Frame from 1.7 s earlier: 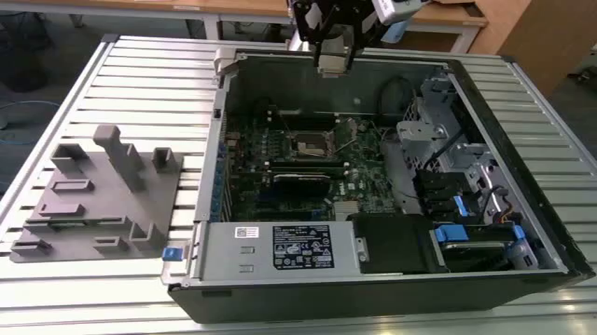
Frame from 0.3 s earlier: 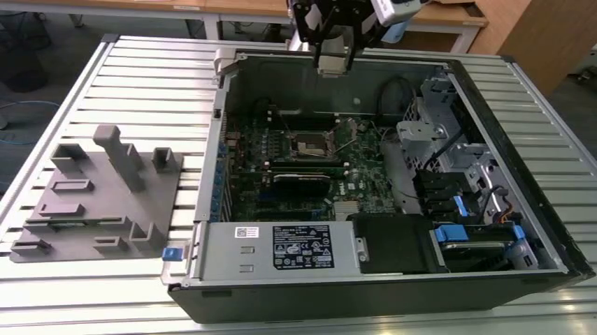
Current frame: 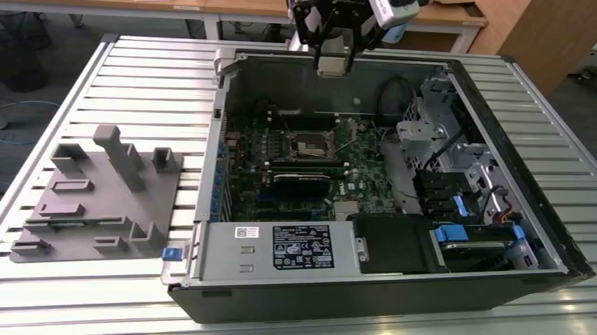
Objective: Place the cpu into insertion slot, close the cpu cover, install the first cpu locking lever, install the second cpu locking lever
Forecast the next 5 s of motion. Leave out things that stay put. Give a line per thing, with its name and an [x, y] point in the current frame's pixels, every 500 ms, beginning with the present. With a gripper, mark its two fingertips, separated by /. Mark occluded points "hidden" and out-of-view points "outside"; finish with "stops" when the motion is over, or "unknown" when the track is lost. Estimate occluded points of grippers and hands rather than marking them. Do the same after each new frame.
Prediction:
silver cpu chip: [331, 66] [331, 67] [331, 69] [330, 70] [330, 71] [330, 71] [330, 72] [330, 73] [330, 74] [329, 76] [328, 80]
gripper: [342, 81]/[316, 79] [342, 82]/[316, 81] [342, 83]/[316, 82] [342, 84]/[315, 83] [342, 85]/[315, 83] [341, 85]/[315, 84] [341, 86]/[315, 85] [341, 87]/[315, 85] [341, 87]/[315, 86] [341, 89]/[315, 88] [340, 92]/[314, 91]

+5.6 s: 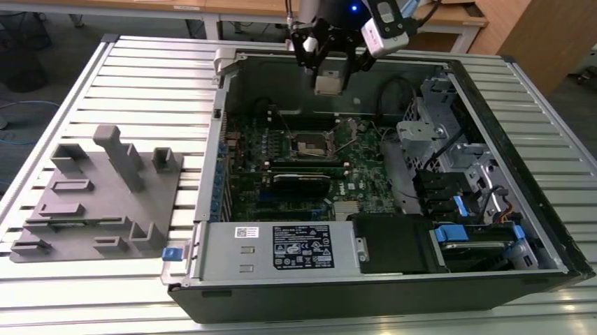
silver cpu chip: [327, 86] [327, 87] [327, 89] [326, 92] [326, 96] stops
gripper: [339, 97]/[314, 96] [338, 99]/[313, 98] [338, 100]/[313, 99] [337, 103]/[313, 102] [337, 107]/[312, 106] stops

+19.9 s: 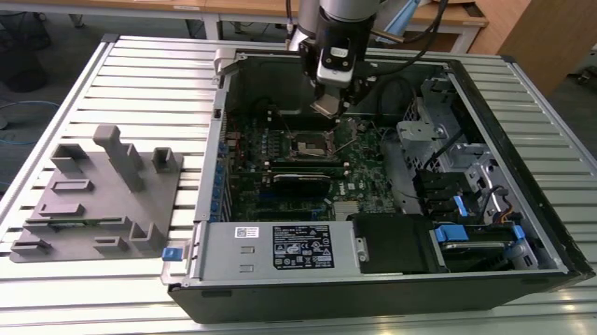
silver cpu chip: [326, 105] [326, 106] [326, 107] [325, 110] [325, 114] [325, 116] [324, 118] [324, 118] [320, 119] stops
gripper: [339, 122]/[320, 109] [339, 123]/[321, 110] [339, 124]/[321, 110] [338, 127]/[322, 113] [337, 131]/[323, 116] [336, 135]/[323, 119] [335, 137]/[324, 121] [335, 137]/[325, 121] [332, 137]/[322, 121] [328, 138]/[318, 122] [328, 140]/[320, 123]

